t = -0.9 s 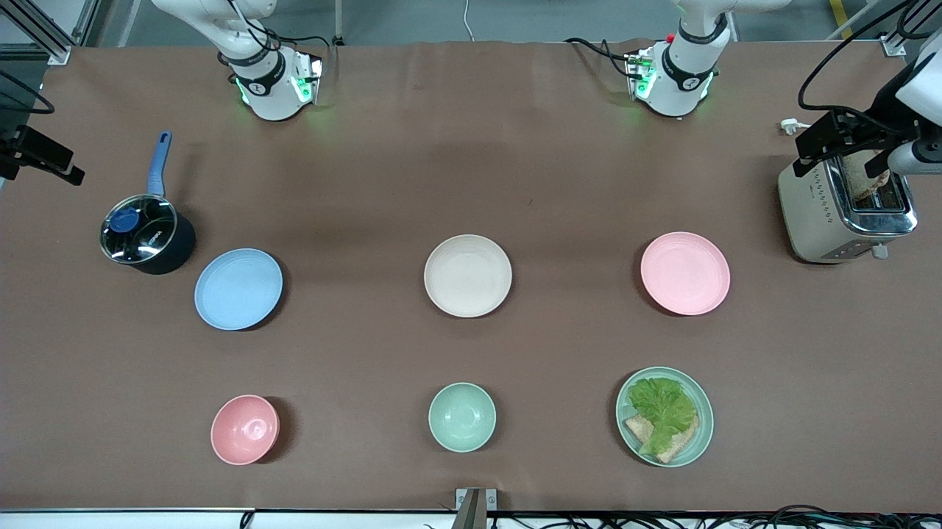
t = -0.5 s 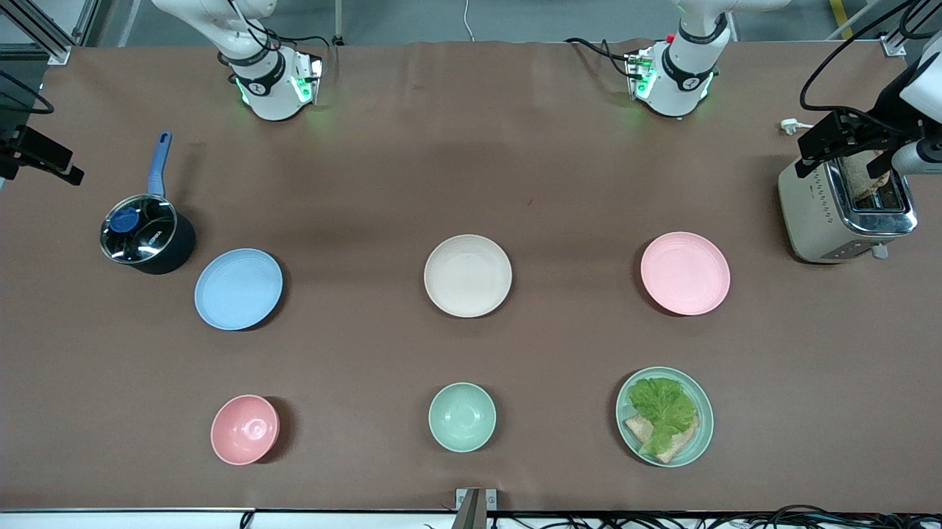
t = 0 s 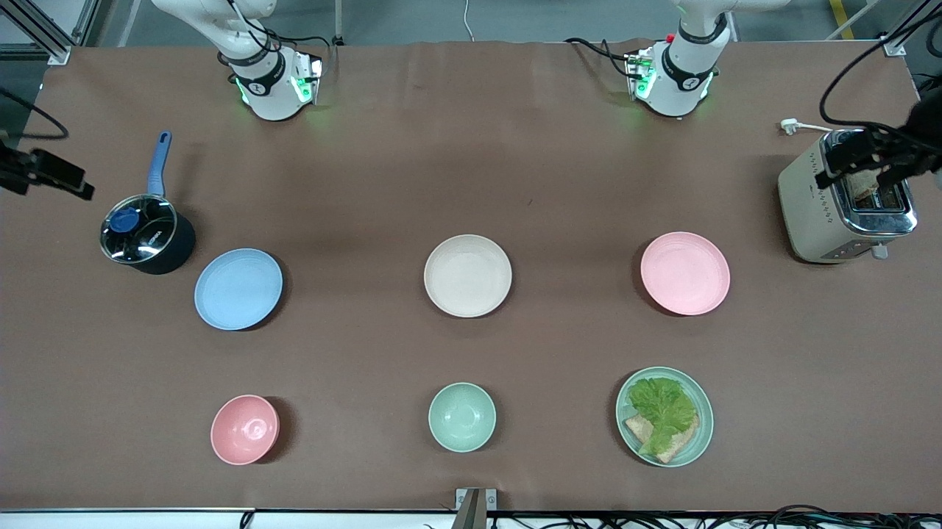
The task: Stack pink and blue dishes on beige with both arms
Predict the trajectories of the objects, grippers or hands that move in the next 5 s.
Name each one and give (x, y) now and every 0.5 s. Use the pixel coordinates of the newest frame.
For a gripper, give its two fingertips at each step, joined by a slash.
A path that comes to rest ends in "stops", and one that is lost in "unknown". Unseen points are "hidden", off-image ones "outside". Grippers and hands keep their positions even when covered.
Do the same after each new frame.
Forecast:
blue plate: (238, 288) (238, 288) (238, 288) (238, 288) (239, 288) (241, 287) (222, 279) (274, 276) (325, 273) (377, 270) (444, 255)
pink plate: (684, 273) (684, 273) (684, 273) (684, 273) (684, 274) (677, 276) (587, 256) (548, 261) (509, 266) (471, 272) (469, 272)
robot's left gripper: (821, 184)/(877, 184) (799, 248)/(847, 255) (755, 274)/(791, 284) (728, 283)/(754, 289) (714, 280)/(723, 283) (723, 285)/(725, 286) (626, 262)/(628, 263) (522, 255)/(524, 255) (509, 269)/(516, 270) (512, 279)/(545, 283) (648, 266)/(696, 263)
robot's right gripper: (32, 191)/(92, 195) (109, 259)/(156, 263) (150, 277)/(184, 275) (190, 285)/(214, 281) (203, 283)/(217, 282) (211, 283)/(215, 283) (180, 271)/(182, 271) (211, 261)/(213, 262) (273, 257)/(276, 258) (335, 255)/(337, 256) (412, 237)/(415, 237)

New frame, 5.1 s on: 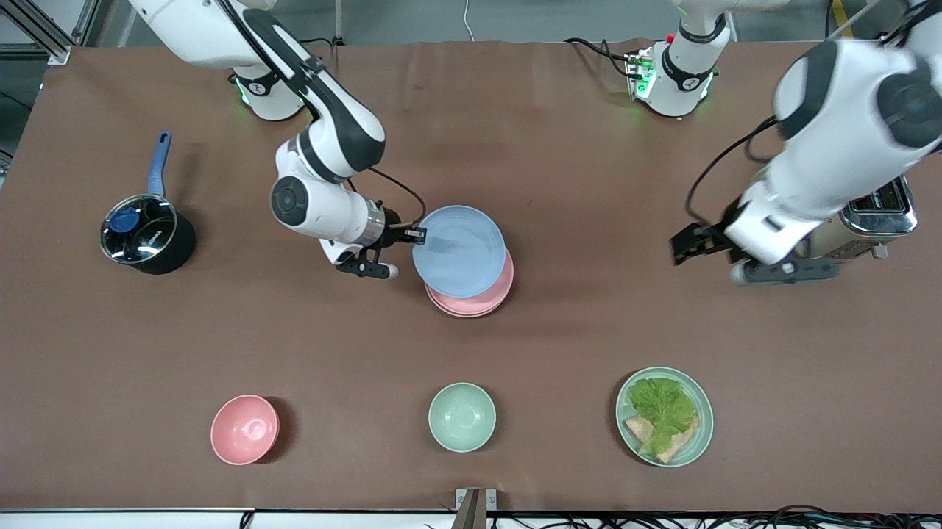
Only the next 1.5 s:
blue plate: (459, 251) (466, 256) (468, 268) (468, 272)
robot's left gripper: (679, 259)/(730, 257) (798, 190)/(862, 194) (818, 166)/(889, 168) (833, 158)/(897, 161)
robot's right gripper: (420, 239)/(423, 239) (429, 243)/(432, 244) (425, 249)/(434, 250) (366, 263)/(403, 261)

